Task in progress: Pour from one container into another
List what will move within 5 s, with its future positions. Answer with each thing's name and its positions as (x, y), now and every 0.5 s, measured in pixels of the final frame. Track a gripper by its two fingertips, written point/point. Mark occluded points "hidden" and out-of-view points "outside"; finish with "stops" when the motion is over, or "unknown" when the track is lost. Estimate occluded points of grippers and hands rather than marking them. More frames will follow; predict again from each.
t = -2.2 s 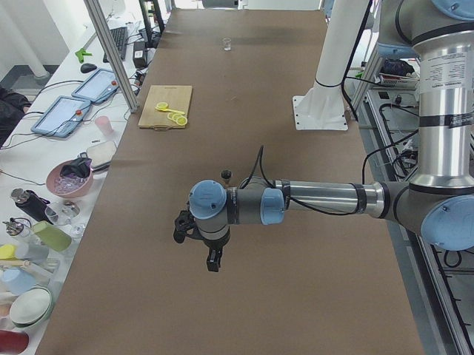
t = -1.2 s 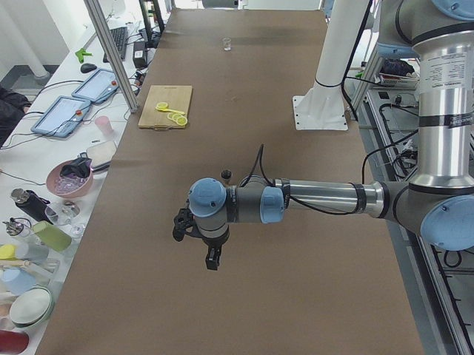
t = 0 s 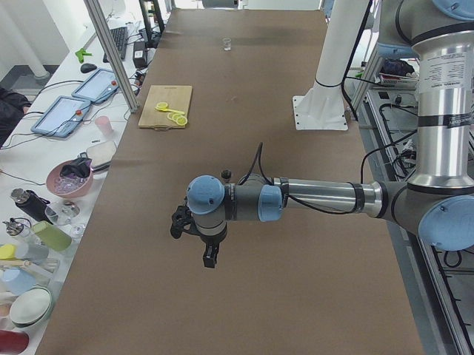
robot's left gripper: (214, 261)/(220, 234) (213, 259)/(218, 232) (210, 255)/(215, 228) (206, 249)/(211, 222) (195, 232)/(199, 205) (192, 210)/(197, 184) (195, 189)/(198, 165) (196, 174)/(198, 152) (194, 163)/(198, 143) (198, 163)/(203, 144) (202, 160)/(207, 143)
robot's right gripper: (236, 5)/outside (236, 5)/outside (235, 5)/outside (236, 5)/outside (237, 5)/outside (236, 7)/(232, 1) (237, 9)/(232, 3) (239, 10)/(234, 4) (242, 13)/(235, 7) (239, 18)/(231, 13) (232, 24)/(225, 21)

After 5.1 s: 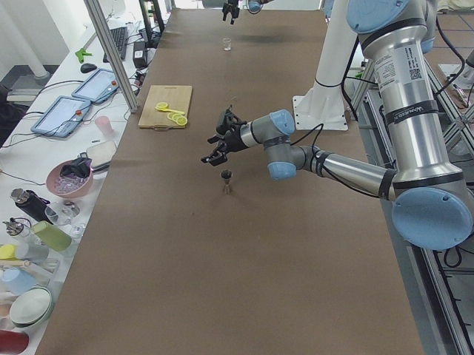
robot's left gripper: (202, 161)/(208, 143) (206, 169)/(213, 152) (211, 175)/(217, 158) (215, 179)/(220, 163) (217, 182)/(222, 166) (217, 187)/(222, 170) (219, 188)/(224, 172) (220, 188)/(224, 174) (220, 189)/(224, 175) (222, 189)/(226, 175) (226, 189)/(230, 175)
robot's right gripper: (232, 26)/(224, 23) (233, 32)/(225, 29) (233, 38)/(225, 34) (232, 42)/(224, 38) (231, 44)/(222, 40) (231, 46)/(222, 42) (230, 47)/(221, 43) stops

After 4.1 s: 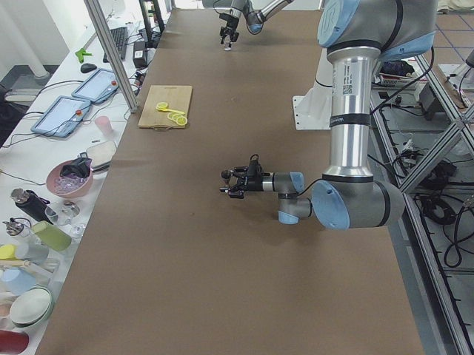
small clear glass cup: (227, 44) (227, 44) (228, 44) (228, 44) (228, 44) (227, 38) (225, 33) (220, 34) (214, 36) (208, 37) (203, 37)
robot's right gripper: (229, 49)/(222, 46) (230, 48)/(223, 45) (231, 48)/(224, 45) (231, 48)/(225, 46) (230, 48)/(225, 46) (231, 44)/(226, 42) (228, 36)/(223, 35) (222, 37)/(217, 35) (218, 39)/(212, 37) (209, 39)/(203, 37) (206, 41)/(200, 39)

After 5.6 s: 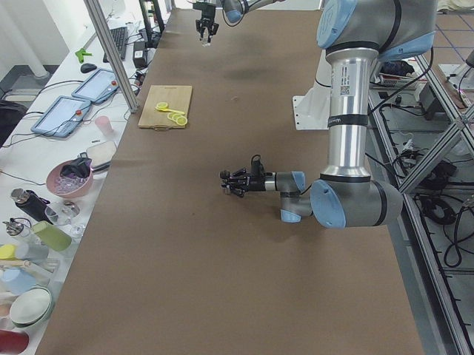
metal jigger: (225, 181) (226, 177) (227, 166) (228, 154) (229, 139) (228, 128) (226, 118) (222, 109) (217, 102) (213, 95) hidden
small clear glass cup: (205, 40) (207, 41) (210, 44) (212, 46) (215, 47) (218, 49) (222, 50) stops
robot's left gripper: (222, 185)/(222, 181) (222, 183)/(222, 179) (222, 171)/(223, 167) (227, 154)/(228, 150) (227, 142)/(229, 139) (226, 132)/(229, 129) (224, 120)/(228, 118) (217, 113)/(220, 111) (212, 103)/(215, 103) (210, 95)/(214, 95) (211, 89)/(215, 89)
robot's right gripper: (209, 44)/(202, 43) (211, 45)/(204, 44) (213, 48)/(206, 47) (217, 51)/(209, 50) (219, 51)/(211, 50) (225, 53)/(217, 52) (228, 54)/(220, 54) (227, 57)/(219, 56) (227, 58)/(219, 57) (225, 55)/(217, 53) (226, 52)/(218, 51)

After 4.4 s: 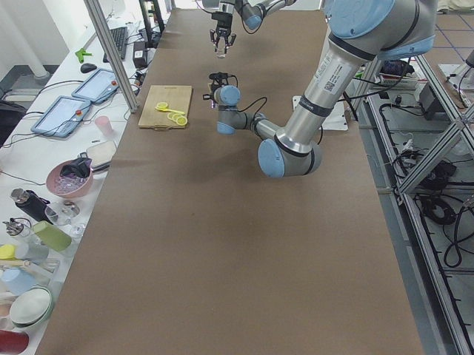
small clear glass cup: (221, 51) (223, 51) (226, 52) (229, 52) (228, 50) (228, 52) (230, 54) stops
robot's left gripper: (211, 97)/(214, 97) (211, 90)/(215, 90) (214, 87)/(218, 87) (217, 84)/(221, 84) (223, 81)/(227, 81) (228, 80)/(231, 81) stops
robot's right gripper: (225, 55)/(217, 53) (226, 53)/(217, 51) (231, 51)/(223, 50) (233, 56)/(225, 55) (232, 57)/(224, 56) (232, 58)/(224, 57) (234, 60)/(226, 58) stops

